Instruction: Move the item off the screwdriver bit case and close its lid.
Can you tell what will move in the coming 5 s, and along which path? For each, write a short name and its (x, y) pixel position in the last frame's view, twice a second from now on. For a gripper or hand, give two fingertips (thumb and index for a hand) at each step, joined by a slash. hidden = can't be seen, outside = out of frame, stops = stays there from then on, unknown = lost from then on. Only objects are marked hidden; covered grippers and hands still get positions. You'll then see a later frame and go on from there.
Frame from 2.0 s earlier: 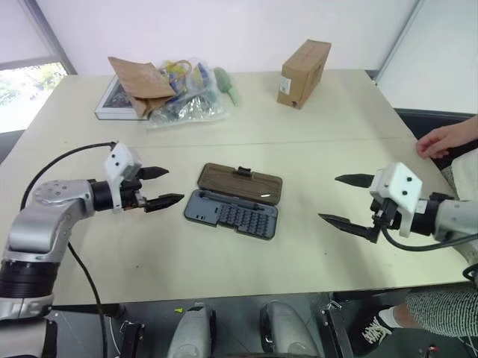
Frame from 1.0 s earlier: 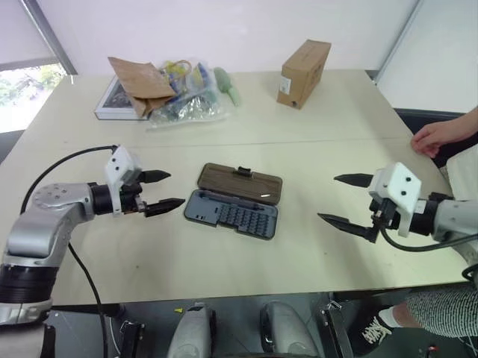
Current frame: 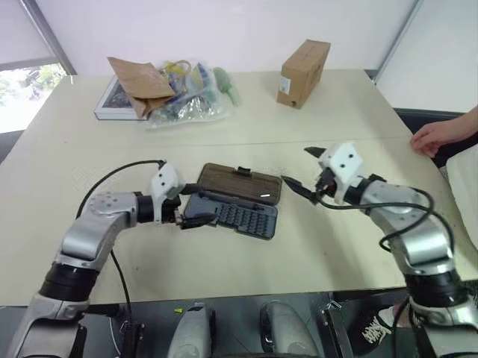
screwdriver bit case: (233, 201) (233, 201) (233, 201) (233, 201) (233, 201) (233, 201) (233, 201) (233, 201) (231, 199) (228, 195) (225, 193)
left gripper: (204, 188)/(217, 216) (208, 194)/(218, 222) (201, 186)/(214, 211) (195, 181)/(206, 200) (201, 189)/(205, 195) (207, 194)/(208, 197) (207, 193)/(208, 196) (208, 193)/(208, 196) (206, 191)/(206, 193) stops
right gripper: (304, 149)/(281, 176) (287, 154)/(269, 182) (284, 154)/(267, 184) (286, 151)/(270, 182) (288, 152)/(272, 183) (285, 156)/(268, 182) (281, 160)/(266, 183) (277, 163)/(264, 184) (273, 171)/(267, 183) (270, 176)/(269, 182) (267, 179)/(267, 183)

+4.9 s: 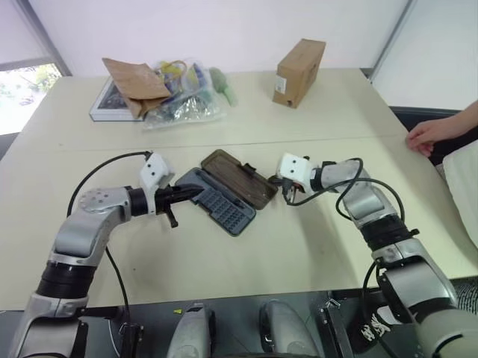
screwdriver bit case: (226, 192) (225, 193) (224, 203) (224, 208) (222, 210) (220, 211) (219, 211) (218, 210) (218, 210) (220, 210) (223, 214)
left gripper: (204, 188)/(204, 190) (204, 188)/(204, 191) (204, 188)/(204, 190) (203, 188)/(203, 191) (202, 193)/(202, 195) (199, 201)/(199, 204) (192, 215)/(192, 218) (185, 228)/(185, 231) (193, 242)/(193, 245) (199, 234)/(199, 237) (197, 232)/(197, 235)
right gripper: (268, 179)/(270, 181) (263, 177)/(258, 190) (262, 181)/(261, 191) (259, 182)/(260, 186) (251, 179)/(252, 181) (244, 176)/(244, 178) (241, 175)/(241, 177) (238, 173)/(238, 175) (237, 171)/(238, 173) (246, 170)/(246, 172) (245, 166)/(245, 170)

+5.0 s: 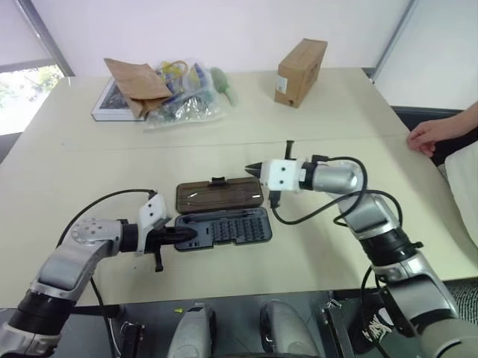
screwdriver bit case: (223, 214) (223, 214) (223, 214) (222, 214) (222, 210) (225, 199) stops
left gripper: (197, 232)/(197, 235) (198, 232)/(198, 235) (198, 232)/(198, 235) (198, 230)/(198, 233) (198, 228)/(198, 231) (198, 221)/(198, 224) (199, 217)/(199, 220) (202, 211)/(202, 214) (204, 206)/(204, 209) (206, 196)/(206, 199) (185, 143)/(185, 145)
right gripper: (245, 166)/(245, 170) (243, 166)/(243, 182) (242, 166)/(240, 193) (247, 172)/(246, 184) (248, 172)/(248, 175) (250, 158)/(251, 161) (257, 157)/(257, 160) (259, 159)/(259, 162) (262, 162)/(262, 165) stops

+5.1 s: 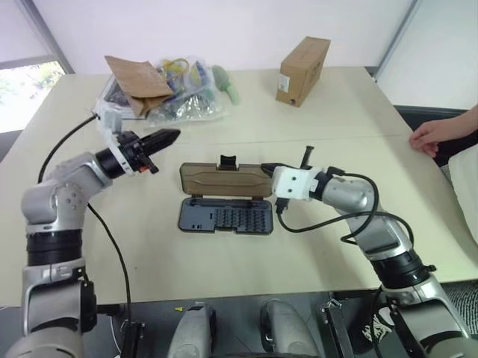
screwdriver bit case: (226, 197) (226, 197) (226, 198) (228, 201) (229, 202) (229, 209) (229, 216) stops
left gripper: (180, 131)/(180, 133) (184, 160)/(184, 163) (189, 169)/(189, 172) (192, 174)/(192, 177) (194, 175)/(194, 178) (196, 183)/(196, 185) (198, 190)/(198, 193) (206, 179)/(206, 181) (219, 174)/(219, 176) (233, 171)/(233, 173) (242, 183)/(241, 186)
right gripper: (261, 165)/(261, 167) (261, 165)/(261, 167) (261, 165)/(261, 167) (262, 164)/(261, 173) (274, 158)/(268, 194) (298, 163)/(289, 199) (323, 169)/(309, 205) (322, 181)/(309, 211) (301, 204)/(295, 219) (279, 225)/(279, 227) (240, 223)/(240, 226)

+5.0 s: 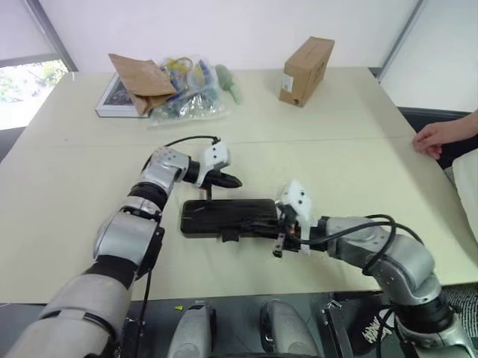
screwdriver bit case: (229, 219) (229, 219) (229, 219) (228, 219) (226, 218) (224, 217) (221, 217) (218, 216) (216, 216) (214, 217) (210, 219)
left gripper: (242, 183)/(241, 186) (242, 186)/(241, 188) (242, 187)/(241, 190) (241, 189)/(240, 191) (239, 192)/(238, 194) (237, 195)/(235, 197) (235, 196)/(233, 198) (234, 195)/(232, 197) (232, 194)/(231, 196) (231, 194)/(229, 197) (227, 196)/(226, 198)
right gripper: (240, 223)/(240, 226) (236, 227)/(236, 230) (234, 235)/(234, 238) (232, 238)/(232, 241) (231, 237)/(231, 240) (230, 235)/(230, 238) (228, 235)/(228, 238) (226, 234)/(226, 237) (225, 234)/(225, 237) (223, 235)/(223, 238) (220, 235)/(220, 238)
human hand: (417, 148)/(415, 145) (415, 147)/(413, 144) (415, 146)/(412, 143) (413, 146)/(411, 143) (412, 146)/(410, 142) (411, 146)/(409, 142) (410, 146)/(408, 142) (409, 146)/(407, 142) (409, 146)/(407, 142) (407, 145)/(404, 142) (401, 144)/(398, 140)

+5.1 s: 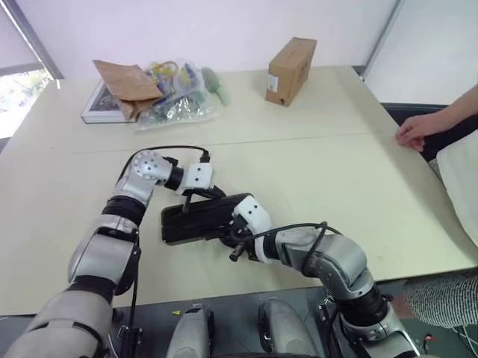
left gripper: (226, 196)/(225, 198) (222, 200)/(220, 202) (221, 201)/(219, 203) (217, 195)/(216, 197) (207, 175)/(207, 178) (207, 177)/(208, 179) (217, 182)/(218, 185) (222, 182)/(222, 185) (220, 191)/(219, 194) (213, 188)/(213, 191) (225, 198)/(224, 201)
right gripper: (220, 236)/(220, 239) (216, 239)/(216, 242) (219, 238)/(219, 241) (241, 225)/(241, 227) (258, 210)/(258, 213) (262, 216)/(262, 219) (255, 225)/(255, 228) (245, 234)/(245, 237) (242, 239)/(242, 242) (239, 242)/(239, 245) (235, 239)/(235, 242)
human hand: (400, 143)/(397, 139) (395, 144)/(392, 141) (394, 146)/(391, 142) (396, 149)/(393, 146) (405, 154)/(402, 150) (413, 154)/(410, 150) (414, 154)/(411, 150) (412, 154)/(409, 150) (410, 152)/(407, 149) (406, 150)/(403, 146) (406, 150)/(403, 146)

